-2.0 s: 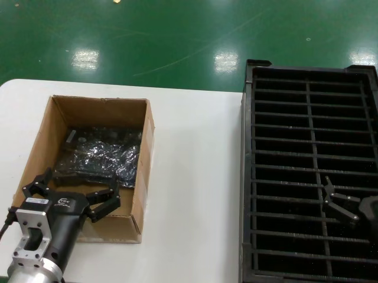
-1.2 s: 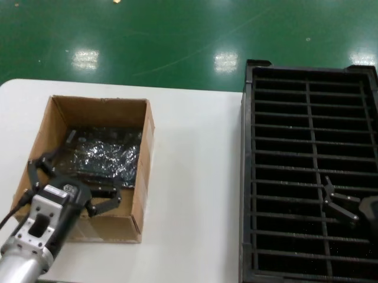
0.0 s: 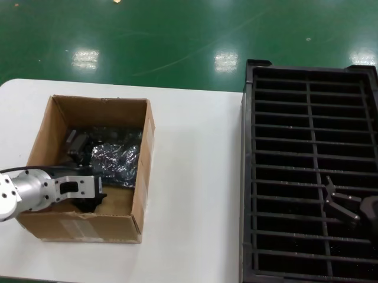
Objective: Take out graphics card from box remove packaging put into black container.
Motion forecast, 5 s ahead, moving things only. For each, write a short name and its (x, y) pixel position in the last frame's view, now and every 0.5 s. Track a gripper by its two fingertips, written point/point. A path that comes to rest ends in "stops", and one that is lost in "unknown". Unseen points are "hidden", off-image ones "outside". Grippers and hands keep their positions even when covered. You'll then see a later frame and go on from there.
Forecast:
translucent gray antistatic bag: (99, 156) (99, 156) (100, 156) (101, 153) (100, 147) (99, 135) (97, 124) (95, 110) (94, 92) (110, 104) (125, 123)
graphics card with silver bracket: (99, 155) (99, 155) (99, 154) (99, 152) (97, 145) (93, 134) (89, 123) (85, 109) (80, 88) (95, 100) (110, 119)
robot's left gripper: (100, 143)/(104, 193) (93, 145)/(97, 188) (95, 155)/(98, 181) (93, 160)/(94, 169) (85, 151)/(86, 154) (78, 119)/(78, 122) (75, 112)/(76, 115) (84, 88)/(84, 91) (80, 60)/(81, 63) (112, 98)/(113, 101) (115, 102)/(117, 106)
robot's right gripper: (330, 178)/outside (330, 178)/outside (330, 178)/outside (330, 178)/outside (330, 178)/outside (330, 178)/outside (330, 178)/outside (330, 178)/outside (330, 178)/outside (330, 178)/outside (328, 171)/outside

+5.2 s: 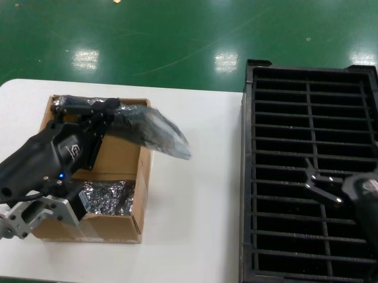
translucent gray antistatic bag: (125, 123) (133, 121) (132, 121) (130, 121) stops
robot's right gripper: (309, 160)/(375, 146) (287, 144)/(342, 126) (243, 151)/(278, 130) (206, 146)/(218, 136) (198, 139)/(202, 134) (188, 139)/(190, 136) (188, 135)/(190, 132) (185, 130)/(187, 127) (169, 133)/(171, 130) (170, 129)/(172, 127) (164, 134)/(167, 131)

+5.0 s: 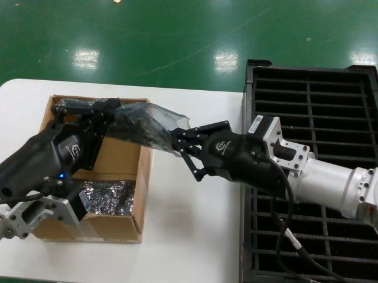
robot's right gripper: (164, 134)/(167, 131) (158, 139)/(165, 130) (151, 140)/(159, 131) (153, 144)/(156, 140) (158, 142)/(161, 138) (151, 143)/(159, 133) (146, 139)/(152, 132) (151, 136)/(154, 133) (150, 139)/(157, 133) (145, 131)/(158, 121) (147, 128)/(154, 122)

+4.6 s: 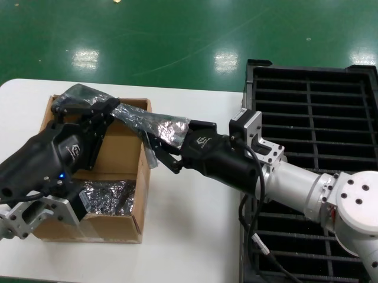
translucent gray antistatic bag: (123, 119) (124, 122) (126, 123) (132, 121) (141, 104) (141, 103) (141, 102) stops
graphics card with silver bracket: (106, 116) (109, 120) (118, 122) (168, 128) (245, 140) (259, 160) (273, 180) (288, 200) (301, 211) (307, 209) (310, 207)
robot's right gripper: (145, 130)/(157, 120) (147, 128)/(154, 122) (157, 130)/(162, 124) (207, 132)/(212, 126) (283, 149)/(289, 142) (310, 158)/(316, 151) (309, 174)/(314, 167) (317, 195)/(320, 186) (323, 206)/(325, 198) (325, 209)/(326, 201) (328, 199)/(329, 191)

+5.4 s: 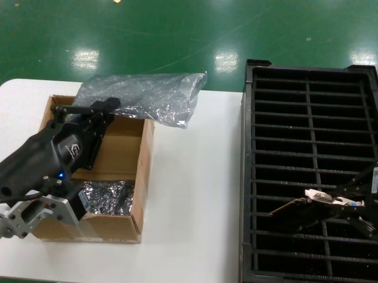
translucent gray antistatic bag: (141, 100) (141, 100) (141, 99) (141, 99) (141, 99) (147, 96) (164, 90) (191, 96) (210, 137) (201, 183) (196, 199)
graphics card with silver bracket: (311, 212) (312, 214) (303, 220) (295, 224) stops
robot's left gripper: (115, 102)/(117, 106) (115, 102)/(117, 106) (115, 102)/(117, 106) (115, 102)/(117, 106) (115, 102)/(117, 106) (115, 102)/(117, 106) (118, 102)/(120, 105) (164, 100)/(167, 104) (193, 153)/(196, 154) (184, 175)/(188, 175) (151, 104)/(167, 105)
robot's right gripper: (329, 203)/(330, 195) (332, 205)/(333, 197) (318, 210)/(318, 202) (306, 216)/(306, 200) (312, 167)/(325, 134) (372, 128)/outside outside stops

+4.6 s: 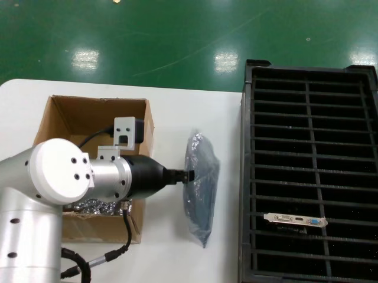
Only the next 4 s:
translucent gray antistatic bag: (201, 186) (195, 202) stops
robot's left gripper: (184, 171)/(190, 172) (123, 65)/(144, 68) outside/(47, 8) (12, 9)/(88, 43) (34, 46)/(108, 74) (46, 86)/(116, 106) (50, 130)/(116, 142) (50, 169)/(113, 174) (50, 169)/(113, 174)
robot's right gripper: outside outside outside outside (373, 155)/outside (357, 164)/outside (344, 173)/outside (334, 181)/outside (334, 182)/outside

